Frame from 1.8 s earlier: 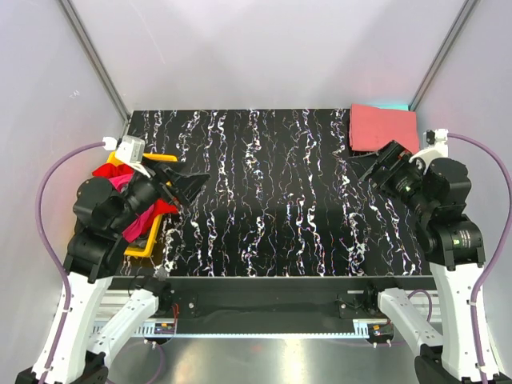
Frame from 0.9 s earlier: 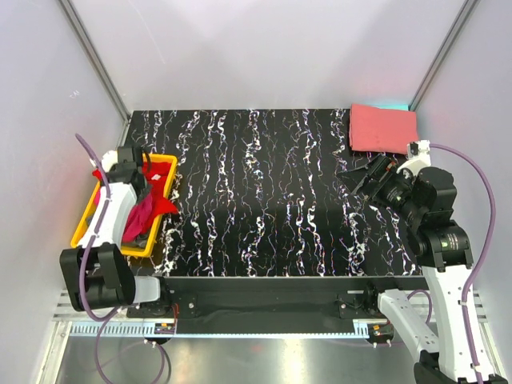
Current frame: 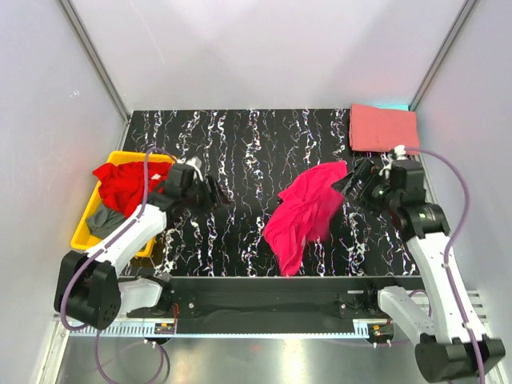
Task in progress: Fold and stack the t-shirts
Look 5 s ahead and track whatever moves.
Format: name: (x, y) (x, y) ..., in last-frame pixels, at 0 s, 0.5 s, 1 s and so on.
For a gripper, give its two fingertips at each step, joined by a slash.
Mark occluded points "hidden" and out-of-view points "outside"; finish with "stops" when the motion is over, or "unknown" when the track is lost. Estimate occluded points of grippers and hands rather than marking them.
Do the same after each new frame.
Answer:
bright pink t-shirt: (305, 211) (309, 215) (312, 218) (284, 209) (271, 204) (269, 203) (268, 203) stops
robot's left gripper: (216, 208)/(230, 202) (255, 214)/(273, 217) (264, 237)/(281, 242) (226, 199)/(235, 198) (258, 205)/(275, 211) (245, 218)/(255, 221) (240, 213)/(240, 213) (228, 202)/(228, 202) (241, 189)/(257, 191) (248, 179)/(267, 178) (248, 180)/(259, 175)
robot's right gripper: (333, 186)/(353, 199) (328, 205)/(343, 218) (339, 211)/(354, 225) (338, 217)/(348, 227) (333, 213)/(343, 222) (328, 211)/(337, 220) (326, 202)/(335, 212) stops

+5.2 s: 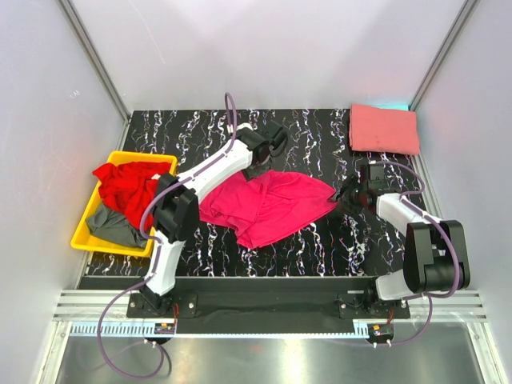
bright pink t-shirt: (264, 204) (264, 204) (264, 204) (243, 202) (223, 201) (223, 201) (225, 200) (250, 183) (272, 177) (279, 188) (285, 183)
robot's left gripper: (251, 177)/(261, 171) (255, 185)/(264, 180) (257, 179)/(257, 179) (179, 158)/(179, 158) (192, 161)/(192, 161) (197, 163)/(197, 163) (199, 165)/(199, 165) (192, 145)/(192, 145) (185, 143)/(185, 143) (187, 144)/(187, 144) (169, 144)/(169, 144)
robot's right gripper: (329, 201)/(338, 209) (329, 201)/(339, 209) (329, 202)/(341, 212) (335, 193)/(348, 204) (302, 180)/(317, 186) (279, 163)/(293, 166) (281, 167)/(281, 167) (329, 143)/(329, 143) (390, 149)/(390, 149) (411, 150)/(411, 150) (446, 149)/(446, 149)

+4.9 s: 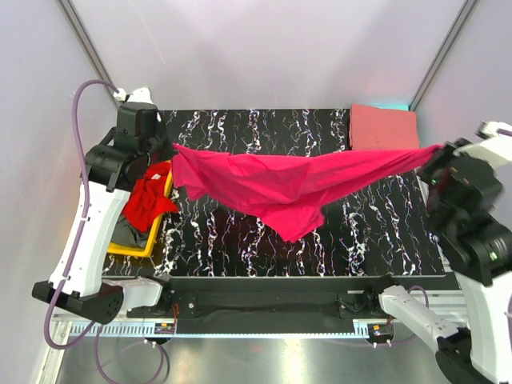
bright pink t-shirt: (286, 182) (273, 184) (282, 185) (302, 187) (308, 192) (306, 193) (306, 194) (306, 194) (294, 196) (287, 193) (288, 193)
robot's left gripper: (169, 145)/(169, 145) (173, 118)/(173, 118) (225, 95)/(225, 95) (229, 92)/(242, 90) (250, 210)/(262, 212) (255, 232)/(268, 233) (256, 226)/(269, 227) (260, 220)/(269, 221) (235, 194)/(235, 194) (215, 191)/(225, 191) (207, 218)/(217, 216)
robot's right gripper: (439, 148)/(439, 148) (424, 145)/(424, 145) (376, 156)/(376, 156) (377, 156)/(377, 156) (382, 163)/(382, 163) (378, 178)/(378, 178) (376, 187)/(376, 187) (376, 188)/(376, 188) (376, 188)/(376, 188) (364, 191)/(364, 191) (359, 191)/(359, 191)

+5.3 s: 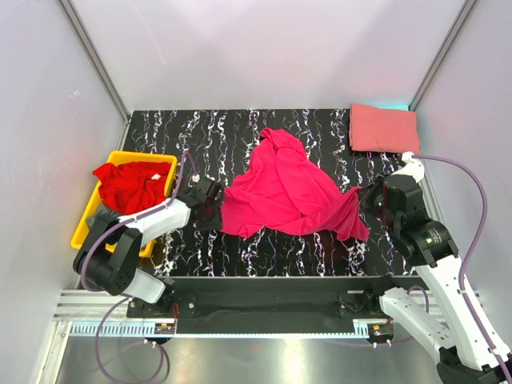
bright pink t-shirt: (288, 193) (288, 192) (294, 187) (283, 165) (285, 191) (284, 198) (256, 158) (244, 195) (258, 249) (269, 247) (273, 220)
robot's left gripper: (211, 228)/(219, 227) (210, 226)/(219, 225) (215, 223)/(215, 223) (198, 104)/(198, 104) (124, 132)/(124, 132) (181, 118)/(181, 118) (129, 60)/(129, 60) (79, 113)/(79, 113) (134, 77)/(134, 77) (215, 153)/(215, 153) (213, 122)/(213, 122)
robot's right gripper: (359, 190)/(359, 190) (359, 190)/(359, 190) (359, 191)/(359, 191) (392, 136)/(392, 136) (455, 166)/(455, 166) (417, 128)/(417, 128) (402, 101)/(402, 101) (472, 180)/(472, 180) (452, 149)/(452, 149) (352, 177)/(352, 177) (347, 144)/(347, 144)

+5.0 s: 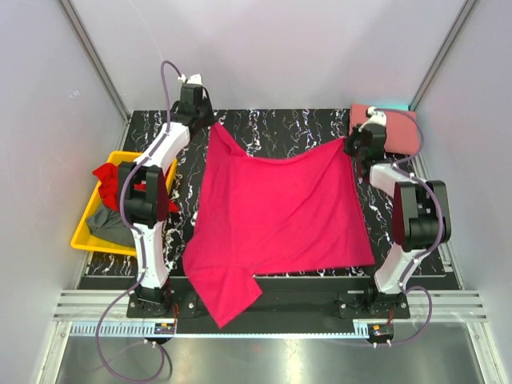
bright pink t-shirt: (274, 218) (280, 187) (279, 164) (277, 190) (275, 224) (275, 222) (277, 206) (278, 194) (278, 198) (279, 204) (279, 207)
robot's left gripper: (213, 118)/(213, 118) (213, 108)/(213, 108) (136, 72)/(136, 72) (115, 129)/(115, 129) (172, 106)/(172, 106) (219, 123)/(219, 123) (216, 112)/(216, 112) (211, 120)/(211, 120) (205, 132)/(205, 132) (203, 165)/(203, 165) (211, 191)/(211, 191)
robot's right gripper: (346, 141)/(346, 141) (349, 128)/(349, 128) (429, 94)/(429, 94) (472, 163)/(472, 163) (402, 131)/(402, 131) (352, 146)/(352, 146) (349, 123)/(349, 123) (351, 123)/(351, 123) (354, 138)/(354, 138) (363, 144)/(363, 144) (363, 161)/(363, 161)

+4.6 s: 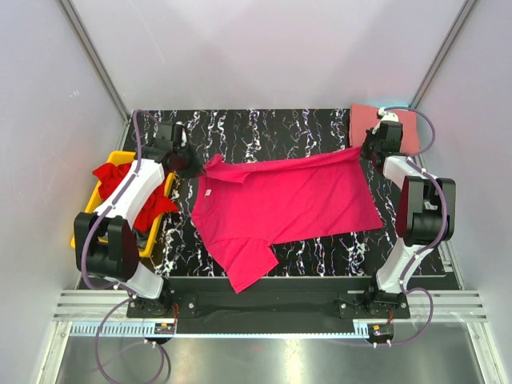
robot's left gripper: (205, 172)/(205, 172) (212, 193)/(212, 193) (213, 198)/(222, 195) (211, 199)/(225, 195) (211, 201)/(224, 197) (212, 204)/(223, 201) (217, 204)/(219, 203) (216, 197)/(216, 197) (212, 193)/(212, 193) (208, 190)/(208, 190) (212, 210)/(212, 210)
robot's right gripper: (364, 150)/(364, 150) (364, 164)/(364, 164) (364, 165)/(371, 168) (368, 169)/(375, 174) (363, 174)/(368, 181) (360, 181)/(365, 189) (361, 178)/(365, 185) (364, 179)/(364, 179) (367, 173)/(367, 173) stops

